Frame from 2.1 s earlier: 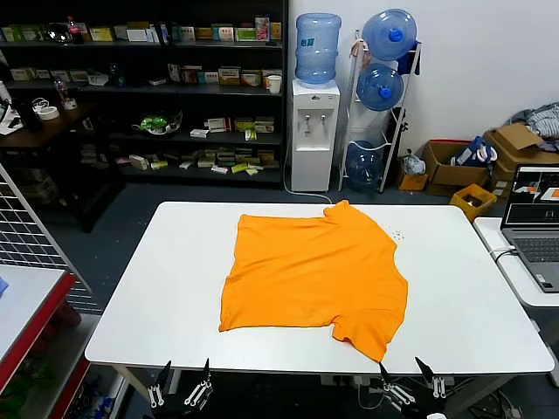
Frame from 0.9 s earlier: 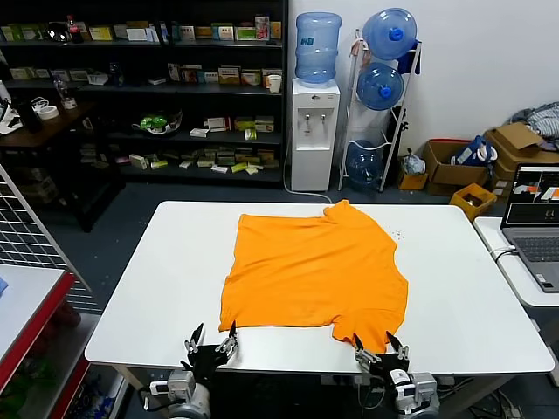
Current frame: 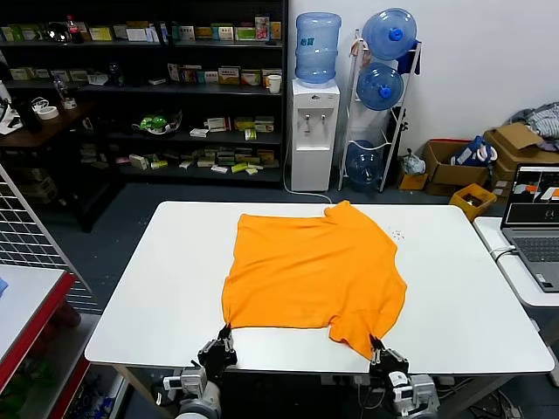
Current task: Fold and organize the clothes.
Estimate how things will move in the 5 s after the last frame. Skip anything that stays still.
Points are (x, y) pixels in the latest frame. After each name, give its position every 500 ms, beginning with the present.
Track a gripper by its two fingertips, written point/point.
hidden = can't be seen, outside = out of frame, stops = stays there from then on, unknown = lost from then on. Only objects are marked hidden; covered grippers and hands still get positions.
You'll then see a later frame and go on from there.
orange T-shirt: (315, 277) (319, 292) (319, 286) (319, 280) (318, 278) (318, 278) (318, 278) (318, 278) (319, 278) (319, 285) (319, 295)
robot's left gripper: (226, 322)/(229, 322) (224, 339)/(226, 339) (218, 341)/(221, 341) (222, 304)/(224, 304) (227, 288)/(229, 288) (214, 290)/(235, 291) (210, 309)/(243, 310) (210, 313)/(242, 314) (220, 313)/(236, 313) (222, 314)/(224, 314) (219, 340)/(221, 340)
robot's right gripper: (375, 338)/(372, 338) (397, 359)/(395, 359) (402, 348)/(399, 348) (396, 305)/(393, 305) (385, 285)/(380, 285) (399, 282)/(375, 285) (419, 306)/(387, 308) (419, 318)/(391, 319) (413, 322)/(403, 322) (417, 322)/(414, 322) (423, 350)/(420, 350)

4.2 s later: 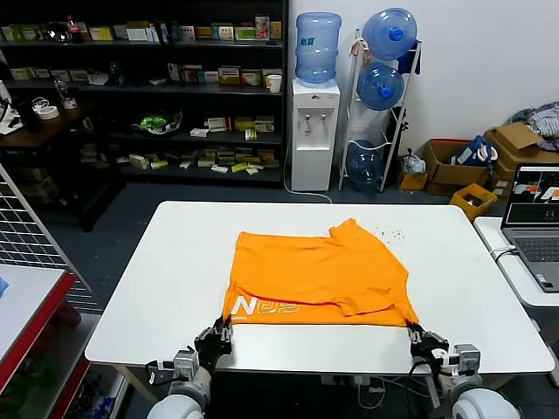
orange T-shirt: (319, 278) (319, 289) (319, 299) (320, 307) (320, 307) (320, 307) (320, 307) (320, 307) (320, 306) (320, 308) (320, 314)
robot's left gripper: (223, 313)/(230, 313) (219, 319)/(221, 319) (218, 348)/(222, 348) (203, 311)/(227, 312) (213, 259)/(242, 260) (217, 252)/(244, 254) (224, 253)/(250, 255) (235, 255)/(249, 256) (240, 255)/(241, 255) (237, 256)/(239, 256) (239, 265)/(241, 265)
robot's right gripper: (412, 322)/(408, 322) (420, 329)/(417, 329) (428, 353)/(419, 354) (434, 301)/(404, 303) (394, 240)/(365, 240) (378, 242)/(352, 242) (374, 248)/(348, 248) (366, 250)/(354, 250) (366, 246)/(364, 246) (375, 254)/(373, 254) (383, 271)/(381, 271)

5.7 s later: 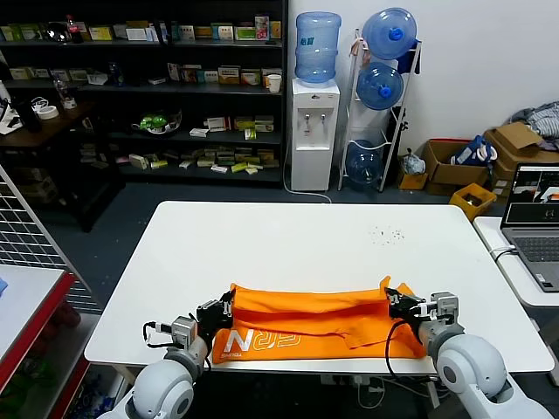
orange T-shirt: (320, 324) (319, 325) (319, 326) (319, 326) (316, 325) (308, 325) (264, 319) (217, 314) (224, 313) (244, 313) (248, 314)
robot's left gripper: (233, 288)/(235, 288) (224, 299)/(237, 302) (213, 307)/(244, 312) (217, 313)/(243, 316) (225, 314)/(233, 315) (223, 314)/(225, 314) (180, 302)/(182, 302) (122, 282)/(125, 283) (179, 295)/(181, 295) (243, 291)/(245, 291) (265, 288)/(270, 287)
robot's right gripper: (388, 291)/(386, 291) (404, 301)/(385, 303) (421, 309)/(387, 311) (423, 315)/(389, 316) (422, 318)/(388, 319) (418, 318)/(384, 319) (409, 311)/(375, 313) (404, 310)/(371, 312) (406, 316)/(372, 317) stops

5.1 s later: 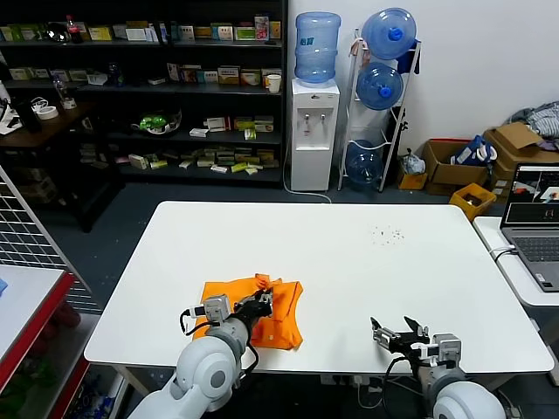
orange T-shirt: (248, 314) (248, 314) (248, 314) (248, 314) (248, 314) (250, 314) (241, 311) (193, 303) (144, 292) (142, 291) (201, 293)
robot's left gripper: (265, 288)/(273, 287) (232, 293)/(258, 289) (191, 304)/(219, 302) (186, 306)/(212, 305) (199, 307)/(208, 307) (205, 306)/(207, 305) (200, 293)/(202, 293) (163, 281)/(165, 281) (110, 264)/(112, 265) (113, 263)/(115, 264) (225, 277)/(226, 277)
robot's right gripper: (406, 320)/(372, 320) (401, 318)/(367, 318) (400, 318)/(367, 318) (402, 319)/(369, 320) (403, 319)/(370, 320) (404, 320)/(370, 320) (402, 316)/(368, 317) (400, 312)/(367, 313) (397, 309)/(365, 310) (396, 311)/(363, 311) (403, 321)/(369, 320)

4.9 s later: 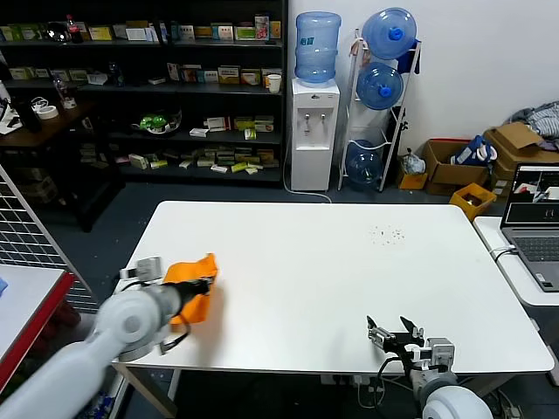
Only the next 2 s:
orange T-shirt: (181, 293) (281, 293) (308, 292) (317, 294) (317, 294)
robot's left gripper: (199, 279)/(200, 279) (312, 268)/(314, 267) (346, 268)/(349, 267) (316, 257)/(335, 253) (209, 273)/(239, 270)
robot's right gripper: (402, 319)/(368, 318) (409, 325)/(375, 322) (414, 322)/(380, 320) (427, 300)/(392, 302) (451, 290)/(413, 294)

